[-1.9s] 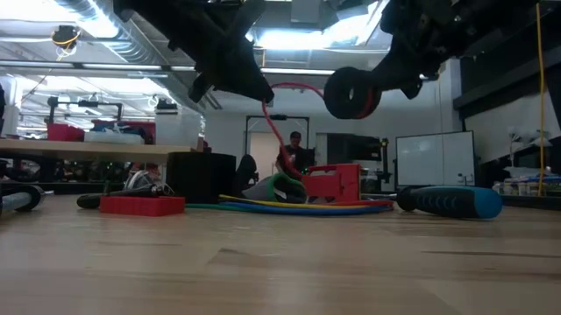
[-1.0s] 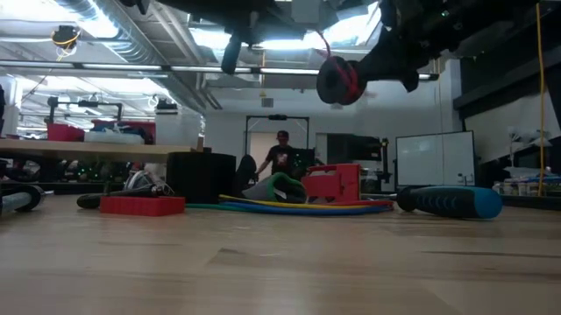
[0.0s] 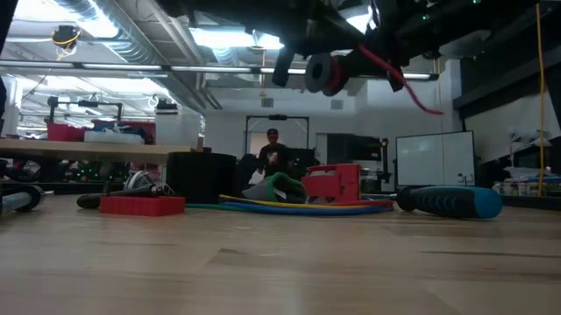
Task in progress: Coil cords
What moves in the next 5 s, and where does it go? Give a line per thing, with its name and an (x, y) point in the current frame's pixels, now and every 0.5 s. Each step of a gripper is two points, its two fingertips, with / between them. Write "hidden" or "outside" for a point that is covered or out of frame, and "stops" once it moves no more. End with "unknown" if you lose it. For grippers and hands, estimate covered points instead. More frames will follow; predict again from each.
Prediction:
black spool: (326, 73) (332, 39) (345, 40) (359, 50) (365, 62) (357, 77) (350, 92) (339, 85) (328, 73) (317, 60) (314, 55)
red cord: (372, 71) (338, 86) (328, 95) (323, 102) (324, 106) (331, 107) (339, 108) (335, 102) (330, 94) (324, 86) (320, 81)
robot's left gripper: (364, 40)/(364, 40) (336, 95)/(336, 95) (314, 111)/(314, 111) (312, 101)/(312, 101) (315, 95)/(315, 95) (321, 86)/(321, 85) (328, 78)/(329, 77) (340, 58)/(341, 56) (341, 54)/(343, 52) (343, 51)/(344, 49) (344, 50)/(345, 49)
robot's right gripper: (334, 72)/(335, 73) (339, 40)/(339, 41) (359, 20)/(358, 22) (378, 39)/(378, 41) (376, 82)/(376, 83) (366, 100)/(366, 101) (359, 102)/(360, 102) (343, 91)/(343, 91) (330, 77)/(330, 77) (326, 62)/(326, 62) (323, 52)/(323, 52)

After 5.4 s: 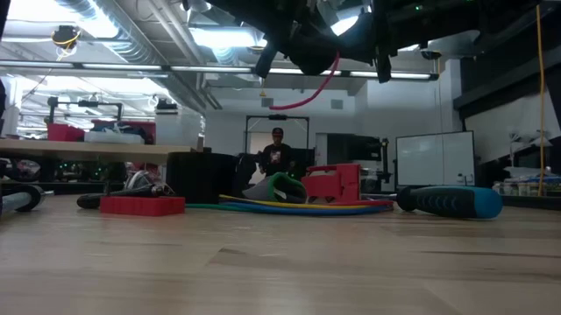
black spool: (314, 53) (313, 51) (313, 49) (313, 47) (313, 45) (317, 31) (323, 18) (323, 28) (331, 56) (338, 85) (336, 110)
red cord: (318, 77) (319, 70) (320, 68) (322, 68) (323, 68) (331, 39) (338, 26) (337, 38) (336, 60) (335, 83) (330, 102)
robot's left gripper: (343, 52)/(345, 50) (345, 51)/(346, 49) (343, 56)/(345, 54) (340, 62)/(342, 60) (340, 62)/(342, 61) (335, 72)/(345, 60) (329, 79)/(338, 68) (320, 89)/(321, 89) (283, 122)/(284, 122) (287, 107)/(287, 107) (313, 79)/(313, 79)
robot's right gripper: (323, 51)/(323, 52) (323, 51)/(323, 51) (323, 49)/(323, 49) (322, 48)/(322, 48) (322, 46)/(322, 46) (322, 32)/(322, 32) (331, 21)/(331, 21) (333, 32)/(333, 32) (343, 34)/(343, 34) (356, 82)/(356, 82) (345, 112)/(346, 112)

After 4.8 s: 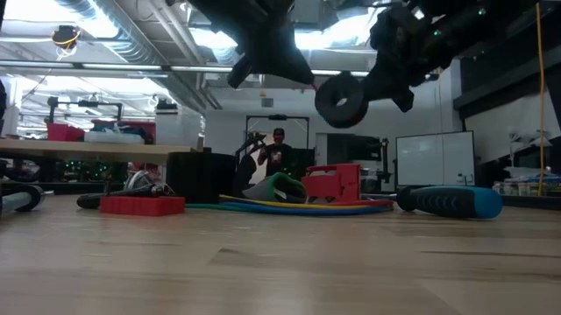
black spool: (342, 101) (318, 99) (300, 74) (294, 55) (292, 44) (292, 38) (293, 33) (292, 28) (298, 0) hidden hidden
red cord: (335, 97) (317, 93) (302, 71) (298, 53) (297, 39) (308, 51) (323, 70) (334, 76) (337, 46) (344, 19) (341, 28)
robot's left gripper: (310, 81)/(310, 81) (321, 68)/(321, 68) (325, 61)/(325, 61) (324, 62)/(324, 62) (309, 74)/(309, 74) (210, 57)/(210, 57) (192, 42)/(193, 42) (195, 55)/(208, 48) (240, 43)/(250, 36) (280, 35)/(291, 27) (302, 31)/(312, 19)
robot's right gripper: (350, 103)/(350, 103) (327, 103)/(327, 103) (311, 79)/(311, 79) (302, 47)/(302, 47) (302, 46)/(303, 46) (305, 38)/(305, 38) (305, 36)/(305, 36) (304, 32)/(304, 32) outside outside outside

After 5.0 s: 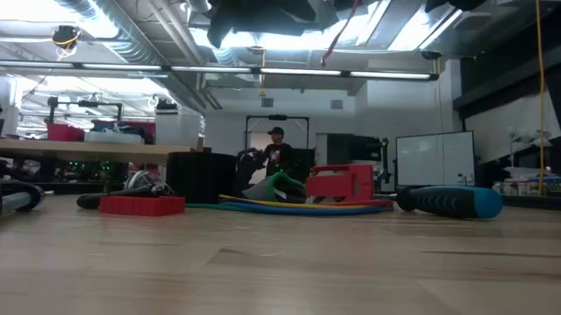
black spool: hidden hidden hidden hidden hidden hidden hidden (317, 16) (328, 54) (331, 93) (309, 115)
red cord: (341, 28) (340, 27) (341, 25) (342, 25) (341, 26) (338, 30) (318, 53) (298, 82) (285, 95) (292, 101) (297, 93)
robot's left gripper: (302, 31)/(312, 19) (317, 54)/(328, 42) (323, 48)/(325, 45) (324, 48)/(327, 44) (323, 54)/(331, 44) (328, 58)/(330, 56) (293, 102)/(293, 102) (220, 135)/(220, 135) (193, 107)/(193, 107) (223, 85)/(223, 85) (269, 57)/(269, 57)
robot's right gripper: outside outside outside outside outside outside outside (321, 5)/(321, 5) (335, 53)/(335, 53) (338, 91)/(338, 91) (320, 114)/(320, 114)

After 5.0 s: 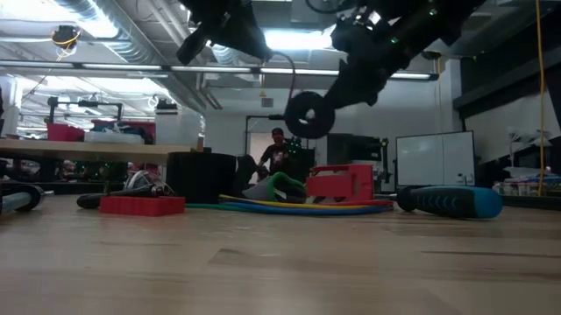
black spool: (309, 115) (305, 108) (297, 95) (287, 71) (279, 44) (275, 27) (276, 23) (278, 28) (280, 34) (282, 40) (282, 43)
red cord: (297, 93) (302, 89) (301, 73) (294, 60) (286, 48) (282, 45) (276, 46) (273, 51) (273, 55) (272, 59) (272, 61)
robot's left gripper: (269, 57)/(269, 57) (277, 48)/(277, 48) (306, 5)/(306, 5) (318, 26)/(318, 26) (305, 54)/(305, 54) (277, 72)/(277, 72) (264, 81)/(264, 81) (255, 86)/(255, 86) (242, 88)/(242, 88) stops
robot's right gripper: (320, 114)/(320, 114) (314, 106)/(314, 106) (310, 100)/(310, 100) (295, 68)/(295, 68) (289, 47)/(289, 47) (288, 33)/(288, 34) (287, 24)/(287, 24) (289, 33)/(289, 34) (292, 43)/(292, 43) stops

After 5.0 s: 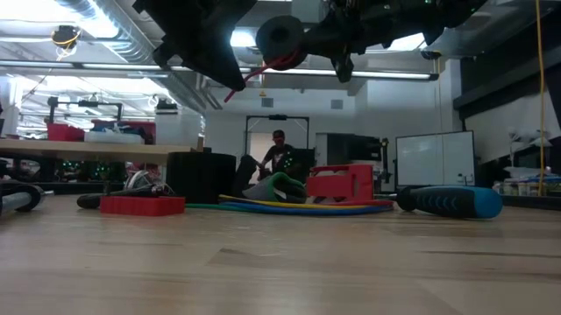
black spool: (282, 43) (286, 49) (290, 46) (298, 36) (305, 26) (310, 15) (312, 6) (311, 5) (300, 8) (237, 2) (167, 1)
red cord: (272, 61) (275, 63) (280, 59) (290, 47) (299, 35) (306, 23) (307, 13) (308, 12) (297, 14) (237, 5) (167, 4)
robot's left gripper: (242, 87)/(242, 87) (239, 72)/(239, 72) (248, 60)/(248, 60) (262, 43)/(262, 43) (275, 23)/(275, 23) (277, 21)/(278, 20) (287, 15)/(292, 7) (292, 10)/(292, 10) (286, 14)/(286, 14) outside outside
robot's right gripper: (293, 47)/(293, 47) (297, 53)/(297, 53) (300, 51)/(300, 52) (307, 47)/(307, 47) (313, 30)/(313, 30) (318, 22)/(318, 23) (315, 9)/(315, 9) (315, 3)/(312, 7) outside outside outside

